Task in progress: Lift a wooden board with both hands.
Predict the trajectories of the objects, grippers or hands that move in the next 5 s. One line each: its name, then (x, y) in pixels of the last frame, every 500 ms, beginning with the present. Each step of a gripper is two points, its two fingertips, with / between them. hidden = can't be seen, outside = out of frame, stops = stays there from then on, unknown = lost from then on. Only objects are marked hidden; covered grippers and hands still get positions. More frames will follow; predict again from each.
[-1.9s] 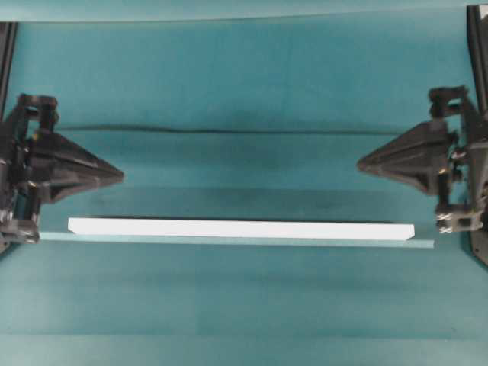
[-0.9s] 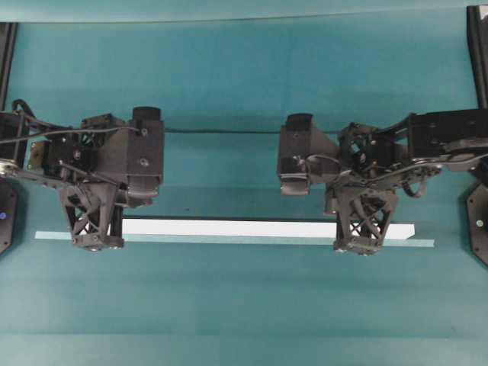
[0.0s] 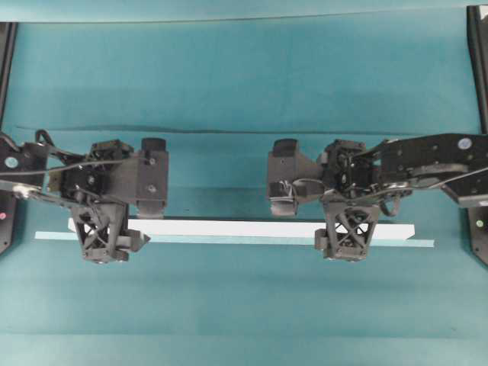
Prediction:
long white wooden board: (241, 229) (241, 229) (241, 229) (241, 230) (240, 230) (241, 228) (243, 215) (244, 202) (244, 191) (244, 177) (244, 157)
left gripper: (150, 191)/(150, 239) (155, 200)/(155, 245) (157, 203)/(157, 246) (152, 214)/(151, 241) (151, 220)/(150, 236) (149, 218)/(148, 236) (144, 204)/(143, 223) (138, 191)/(137, 211) (127, 179)/(127, 200) (115, 163)/(117, 189) (96, 141)/(100, 170)
right gripper: (317, 192)/(316, 239) (314, 200)/(313, 245) (315, 206)/(314, 250) (314, 216)/(313, 243) (313, 221)/(312, 239) (313, 220)/(311, 238) (320, 206)/(319, 225) (327, 193)/(326, 213) (335, 180)/(333, 203) (343, 166)/(341, 192) (355, 141)/(352, 172)

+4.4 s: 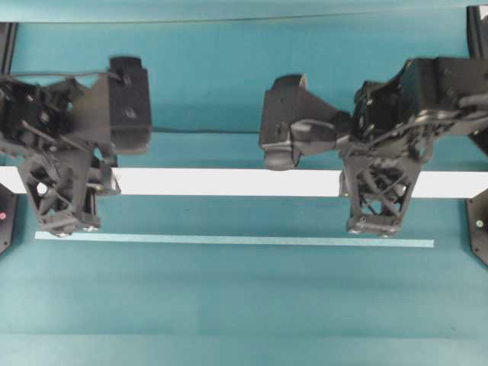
long white wooden board: (244, 181) (244, 161) (244, 144) (245, 143) (246, 150) (241, 171) (237, 192) (231, 205) (231, 214) (235, 221) (239, 225)
left gripper: (119, 168)/(120, 192) (100, 146)/(103, 174) (86, 128)/(90, 160) (88, 126)/(94, 158) (98, 133)/(103, 163) (112, 156)/(115, 182) (126, 180)/(128, 201) (132, 195)/(134, 213) (137, 203)/(139, 220) (143, 211)/(145, 227) (147, 216)/(149, 232)
right gripper: (341, 171)/(339, 196) (353, 146)/(350, 176) (362, 126)/(359, 160) (365, 126)/(361, 160) (363, 136)/(359, 167) (341, 159)/(338, 185) (320, 182)/(318, 203) (304, 197)/(302, 216) (301, 208)/(300, 225) (304, 215)/(302, 232) (306, 218)/(305, 236)

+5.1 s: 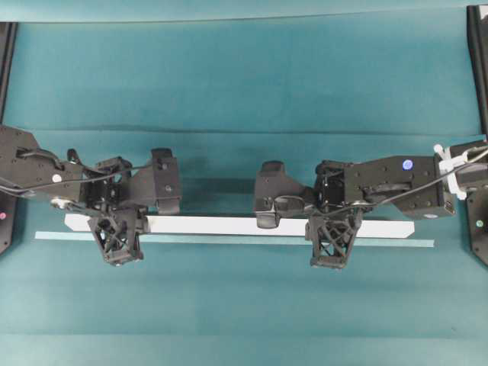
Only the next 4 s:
left gripper: (148, 217)/(149, 233) (151, 218)/(153, 235) (151, 220)/(151, 237) (150, 220)/(150, 237) (147, 199)/(147, 244) (149, 184)/(149, 235) (128, 172)/(126, 219) (109, 160)/(105, 210) (98, 153)/(93, 204)
right gripper: (307, 219)/(306, 236) (308, 220)/(308, 238) (308, 222)/(307, 240) (309, 223)/(308, 240) (315, 204)/(312, 248) (311, 192)/(308, 240) (320, 172)/(318, 221) (339, 161)/(338, 212) (350, 154)/(349, 207)

